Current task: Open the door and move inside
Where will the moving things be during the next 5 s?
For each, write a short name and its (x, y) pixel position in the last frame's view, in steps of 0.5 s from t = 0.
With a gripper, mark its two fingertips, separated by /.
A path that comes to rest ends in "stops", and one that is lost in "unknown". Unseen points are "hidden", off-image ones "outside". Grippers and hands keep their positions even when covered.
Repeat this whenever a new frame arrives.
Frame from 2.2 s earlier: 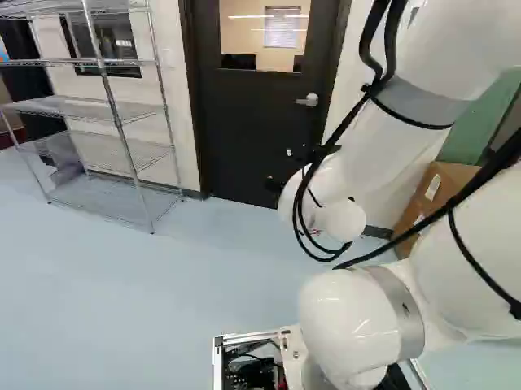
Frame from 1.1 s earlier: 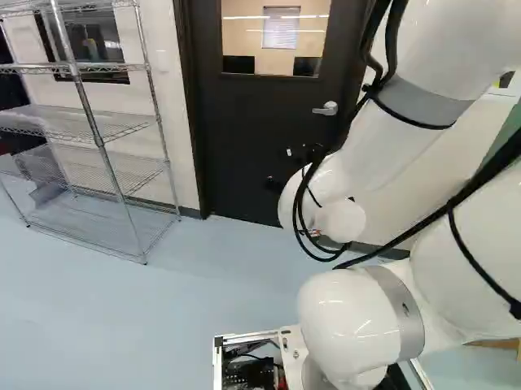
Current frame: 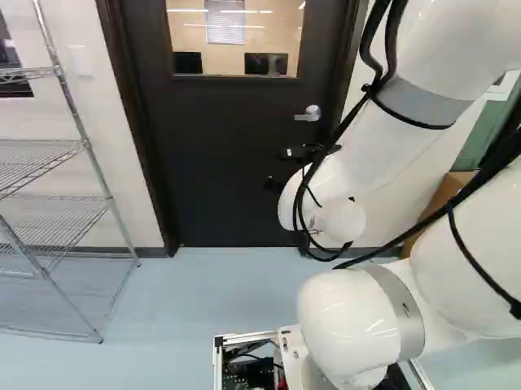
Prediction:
dark door with window: (233, 117) (212, 123) (205, 124) stops
robot's right gripper: (270, 177)/(305, 175) (270, 177)/(305, 175) (269, 174)/(304, 172) (268, 161)/(303, 160) (266, 148)/(300, 147) (263, 136)/(297, 135) (261, 123)/(294, 123) (258, 111)/(291, 111) (255, 106)/(287, 106) (252, 108)/(284, 108) (251, 117)/(281, 116)

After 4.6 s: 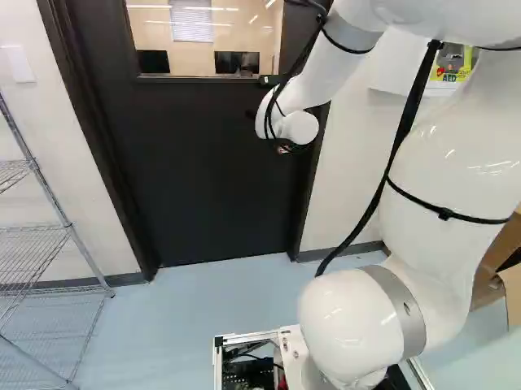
robot's right gripper: (251, 109)/(282, 109) (251, 119)/(281, 118) (251, 127)/(281, 127) (251, 136)/(280, 135) (252, 136)/(282, 135) (258, 131)/(290, 131) (259, 123)/(292, 122) (260, 113)/(293, 113) (260, 113)/(292, 113) (261, 120)/(291, 119) (260, 128)/(290, 128)

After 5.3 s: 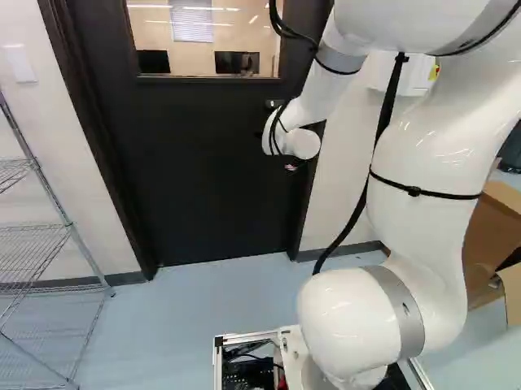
robot's right gripper: (260, 133)/(289, 132) (262, 133)/(292, 132) (268, 128)/(300, 128) (269, 119)/(302, 119) (269, 109)/(302, 109) (266, 106)/(297, 107) (265, 112)/(295, 112) (260, 120)/(289, 120) (259, 128)/(288, 128) (259, 135)/(287, 134) (260, 134)/(287, 135)

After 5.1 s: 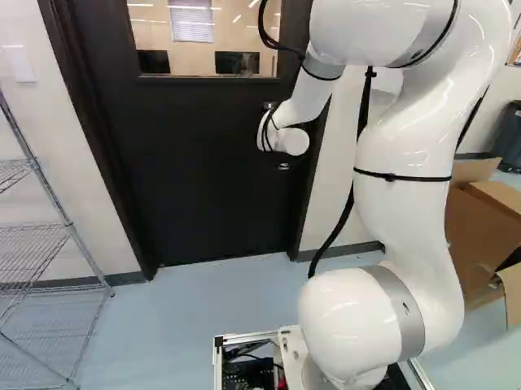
dark door with window: (204, 124) (203, 123) (201, 122) (199, 121) (196, 119) (193, 118) stops
robot's right gripper: (260, 134)/(287, 136) (261, 139)/(287, 143) (258, 136)/(283, 142) (252, 134)/(276, 138) (236, 135)/(260, 134) (231, 133)/(254, 131) (233, 135)/(256, 133) (236, 139)/(260, 136) (239, 142)/(265, 140) (243, 146)/(269, 144) (246, 149)/(274, 147)

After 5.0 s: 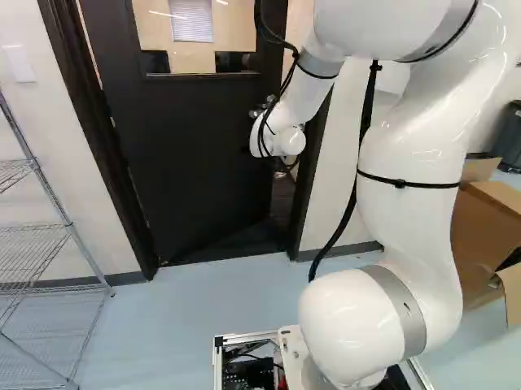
robot's right gripper: (246, 149)/(274, 147) (252, 147)/(281, 145) (259, 145)/(289, 143) (262, 147)/(295, 145) (265, 150)/(298, 148) stops

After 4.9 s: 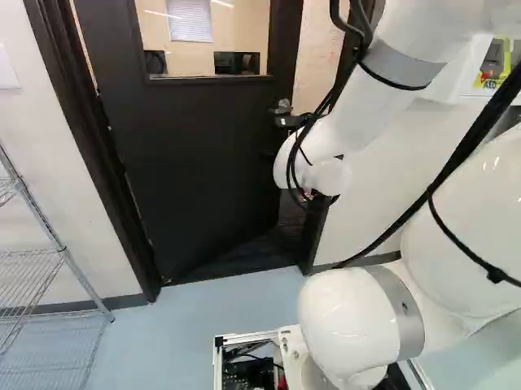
dark door with window: (195, 125) (199, 130) (202, 135) (205, 138) (207, 141) (206, 141) (206, 141) (206, 141) (206, 141) (203, 140) (201, 139)
robot's right gripper: (266, 151)/(299, 149) (266, 151)/(299, 149) (266, 151)/(299, 149) (266, 151)/(299, 149) (266, 151)/(299, 149) (266, 151)/(299, 149) (264, 149)/(297, 148) (261, 147)/(293, 145) (258, 144)/(289, 143) (255, 143)/(285, 141) (251, 143)/(281, 141)

